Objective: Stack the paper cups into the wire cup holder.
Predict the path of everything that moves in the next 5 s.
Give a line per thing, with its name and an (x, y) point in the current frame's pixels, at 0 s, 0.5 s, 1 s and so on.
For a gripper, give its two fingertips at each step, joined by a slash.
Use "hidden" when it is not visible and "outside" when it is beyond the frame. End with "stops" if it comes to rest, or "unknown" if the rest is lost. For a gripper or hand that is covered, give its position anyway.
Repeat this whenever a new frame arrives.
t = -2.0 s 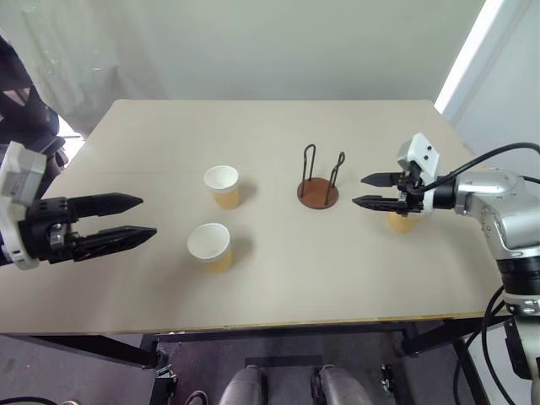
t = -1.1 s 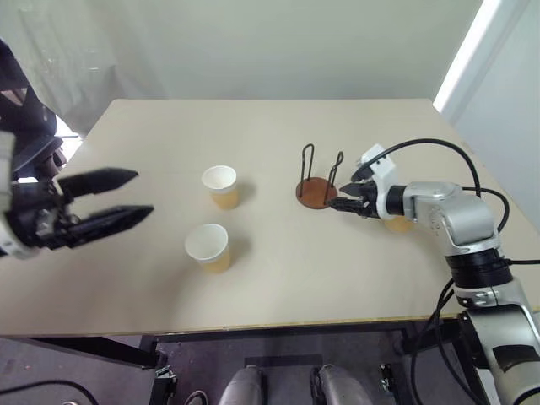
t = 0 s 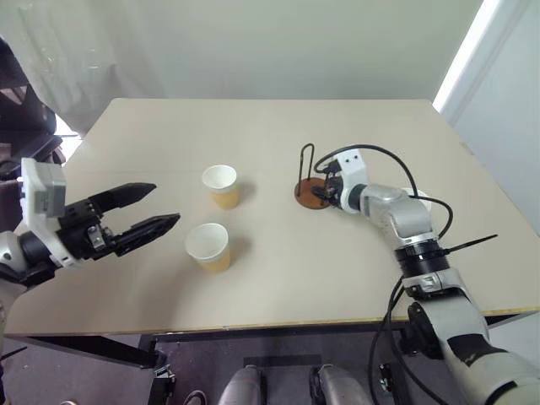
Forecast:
wire cup holder with wooden base: (316, 181) (305, 205) (294, 243) (291, 247) (292, 247) (292, 247) (292, 247) (292, 247) (291, 247) (289, 247) (286, 247)
yellow and white paper cup: (405, 211) (405, 211) (405, 211) (405, 211) (405, 211) (405, 211) (406, 210) (404, 206) (374, 191) (293, 173) (294, 189)
left gripper: (157, 186)/(181, 216) (148, 181)/(172, 213) (153, 180)/(175, 212) (152, 179)/(173, 211) (148, 178)/(170, 210) (169, 178)/(182, 216) (208, 200)/(217, 240) (209, 214)/(221, 253) (198, 214)/(210, 253) (195, 217)/(205, 256) (179, 208)/(194, 246)
right gripper: (316, 186)/(310, 191) (311, 205)/(309, 208) (304, 239)/(302, 244) (303, 240)/(299, 255) (307, 234)/(298, 267) (383, 210)/(377, 248) (406, 194)/(397, 230) (400, 203)/(390, 233) (380, 191)/(368, 204) (306, 173)/(290, 191) (303, 190)/(291, 206)

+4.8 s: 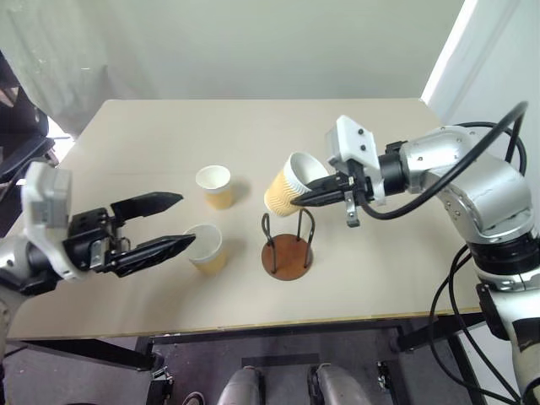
yellow and white paper cup: (294, 185) (294, 197) (291, 206) (287, 209) (286, 235) (286, 239) (287, 240) (287, 240) (291, 238) (295, 238) (298, 239)
yellow and white paper cup: (206, 249) (202, 247) (202, 247) (202, 247) (202, 247) (199, 248) (197, 249) (194, 249) (202, 218) (237, 176) (272, 194)
left gripper: (183, 197)/(196, 236) (172, 230)/(190, 265) (169, 235)/(189, 269) (168, 235)/(189, 268) (167, 227)/(188, 261) (175, 232)/(195, 267) (185, 239)/(204, 274) (197, 246)/(212, 280) (208, 222)/(217, 236) (237, 175)/(246, 190) (271, 193)/(277, 210)
right gripper: (304, 186)/(290, 202) (303, 198)/(291, 215) (299, 207)/(287, 223) (293, 208)/(283, 227) (285, 201)/(288, 235) (310, 195)/(315, 233) (339, 188)/(345, 228) (368, 184)/(374, 226) (378, 179)/(381, 223) (385, 178)/(384, 223) (392, 182)/(386, 228)

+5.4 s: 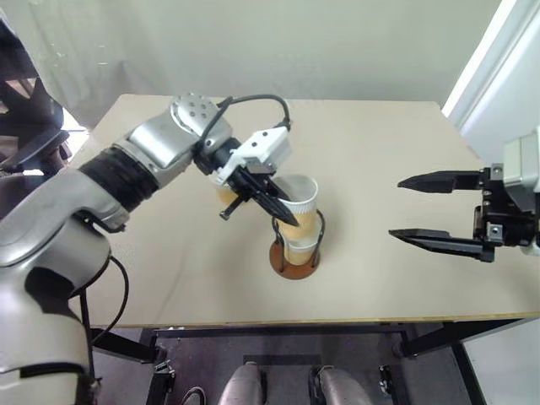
wire cup holder with wooden base: (296, 247) (299, 248) (300, 248) (300, 248) (302, 248) (304, 248) stops
yellow and white paper cup: (297, 207) (301, 211) (302, 218) (303, 228) (303, 235) (304, 235) (305, 235) stops
yellow and white paper cup: (226, 183) (228, 184) (230, 184) (231, 184) (232, 184) (232, 183) (230, 182) (233, 181) (236, 179) (271, 167) (315, 182)
left gripper: (296, 207)/(300, 225) (300, 211)/(302, 229) (305, 212)/(303, 232) (316, 205)/(304, 232) (315, 183)/(300, 214) (270, 156)/(269, 184) (224, 161)/(235, 180) (231, 169)/(241, 184) (238, 177)/(247, 187) (270, 168)/(280, 180) (312, 180)/(320, 198)
right gripper: (397, 185)/(388, 231) (396, 186)/(387, 231) (395, 186)/(386, 231) (396, 186)/(386, 231) (398, 184)/(388, 229) (406, 180)/(396, 225) (412, 180)/(403, 224) (415, 188)/(404, 228) (417, 196)/(406, 232) (441, 214)/(424, 247) (465, 234)/(442, 268)

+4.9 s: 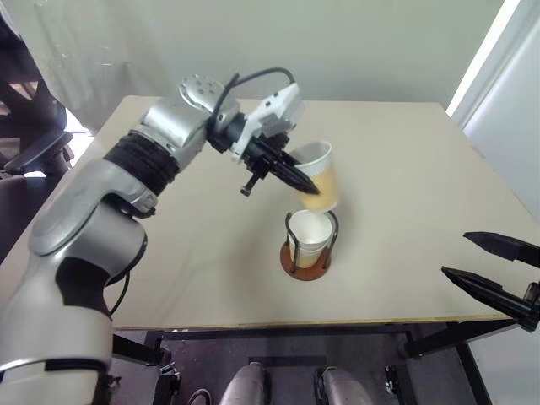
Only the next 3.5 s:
yellow and white paper cup: (315, 176) (315, 202) (313, 208) (311, 211) (313, 220) (312, 230) (310, 230) (305, 227)
left gripper: (311, 175)/(320, 193) (313, 200)/(319, 219) (311, 205)/(316, 224) (313, 205)/(314, 228) (328, 188)/(318, 221) (297, 143)/(291, 171) (177, 143)/(192, 156) (118, 169)/(143, 174)
right gripper: (463, 235)/(441, 268) (472, 232)/(446, 267) (473, 229)/(446, 264) (472, 228)/(446, 263) (467, 227)/(442, 262) (445, 210)/(424, 244) (411, 169)/(393, 197) (391, 143)/(371, 165)

